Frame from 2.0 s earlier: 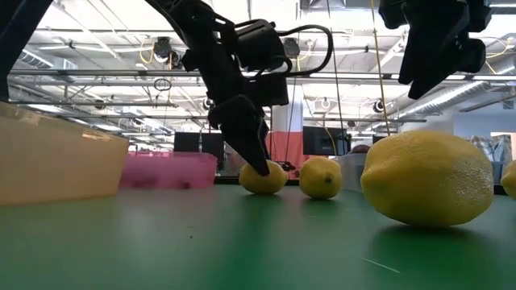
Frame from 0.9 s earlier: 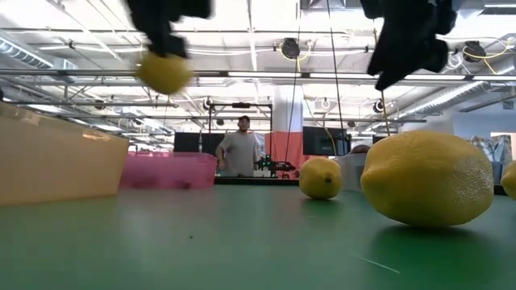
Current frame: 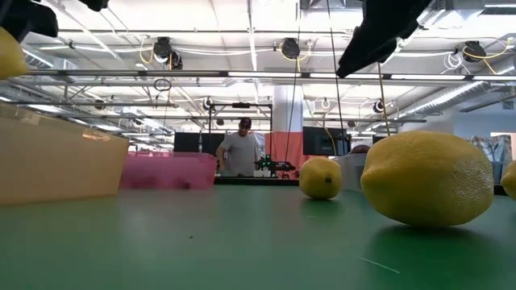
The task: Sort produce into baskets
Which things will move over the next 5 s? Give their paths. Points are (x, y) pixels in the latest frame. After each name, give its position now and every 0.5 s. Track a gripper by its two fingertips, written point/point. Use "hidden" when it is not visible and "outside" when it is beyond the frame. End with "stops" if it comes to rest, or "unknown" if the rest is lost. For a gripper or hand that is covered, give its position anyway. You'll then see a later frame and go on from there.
yellow lemon: (514, 180) (514, 180) (514, 180) (514, 180) (514, 180) (514, 180) (514, 180) (514, 180) (514, 180) (514, 180) (471, 131)
robot's left gripper: outside (25, 69)/outside (130, 35)/outside outside outside outside (514, 141)/outside (508, 163)/outside (511, 195)/outside outside (475, 163)/outside
robot's right gripper: (342, 68)/(339, 76) (353, 29)/(360, 59) outside/(423, 6) outside outside outside outside outside outside outside outside

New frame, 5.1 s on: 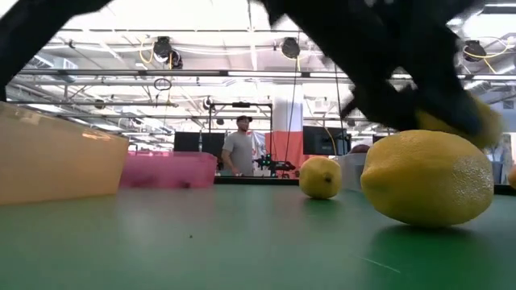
yellow lemon: (460, 119) (234, 55) (37, 47) (0, 90) hidden hidden hidden hidden hidden hidden hidden
yellow lemon: (321, 178) (321, 178) (321, 178) (321, 178) (321, 178) (321, 178) (322, 178) (323, 178) (313, 178) (196, 82) (75, 48)
robot's left gripper: (441, 141)/(477, 131) (201, 36)/(194, 25) (37, 58)/(8, 49) outside (55, 63)/(9, 13) (289, 105)/(329, 68) (293, 163)/(338, 143) (303, 188)/(349, 169) (299, 199)/(337, 188) (220, 86)/(242, 71) (54, 60)/(57, 50)
robot's right gripper: outside outside outside/(407, 14) outside/(399, 18) outside/(404, 25) (468, 13)/(462, 49) outside outside/(514, 42) outside/(514, 44) (492, 10)/(481, 44) (415, 18)/(414, 45)

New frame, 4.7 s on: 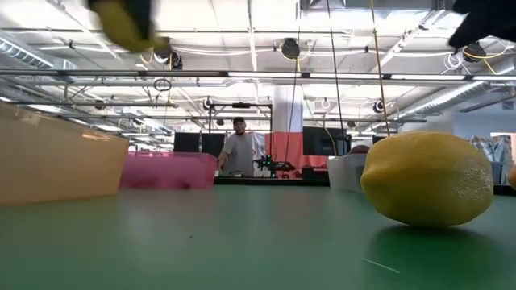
yellow lemon: (129, 26) (39, 62) hidden hidden hidden hidden hidden hidden hidden hidden hidden
yellow lemon: (427, 178) (427, 178) (427, 178) (427, 178) (427, 178) (423, 178) (419, 178) (315, 97) (115, 27) hidden hidden
robot's left gripper: (136, 55)/(151, 42) (30, 86)/(29, 74) (23, 99)/(19, 87) (200, 26)/outside (382, 56)/outside (393, 148)/(508, 122) (385, 199)/(495, 197) (334, 156)/(374, 149) (85, 35)/(66, 23) outside outside
robot's right gripper: (457, 14)/(452, 45) (405, 5)/(402, 35) outside/(408, 29) outside/(418, 27) outside/(461, 14) outside/(514, 31) (506, 2)/(477, 39) (481, 8)/(459, 42) (432, 5)/(420, 36) (450, 77)/(445, 88) outside/(513, 111)

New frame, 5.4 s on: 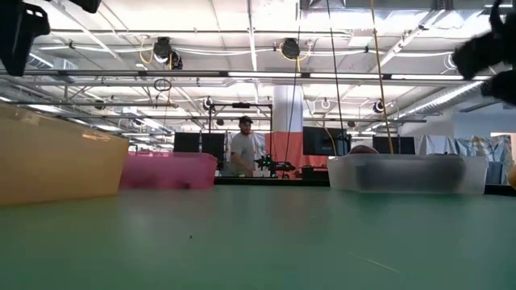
orange citrus fruit: (514, 177) (513, 154) (452, 106) (185, 23) (8, 31) hidden hidden hidden hidden hidden hidden
robot's left gripper: (13, 76)/(3, 56) (42, 73)/(41, 47) (106, 41)/(109, 8) (140, 30)/(139, 8) (127, 38)/(124, 15) (124, 36)/(120, 4) (137, 44)/(126, 0) (125, 34)/outside (141, 69)/(137, 42) (157, 83)/(159, 64) (157, 82)/(158, 62)
robot's right gripper: outside outside (510, 114)/(488, 139) outside/(150, 31) outside/(10, 61) outside/(101, 42) outside/(265, 9) outside outside/(327, 10) (355, 23)/(355, 25) (379, 95)/(379, 95)

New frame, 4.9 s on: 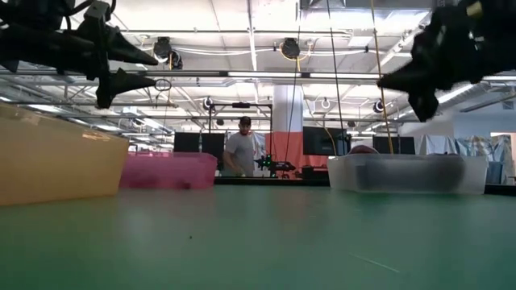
robot's left gripper: (157, 82)/(158, 63) (153, 80)/(151, 57) (143, 102)/(137, 80) (136, 126)/(131, 117) stops
robot's right gripper: (375, 82)/(375, 82) (395, 139)/(395, 139) (396, 144)/(396, 144) stops

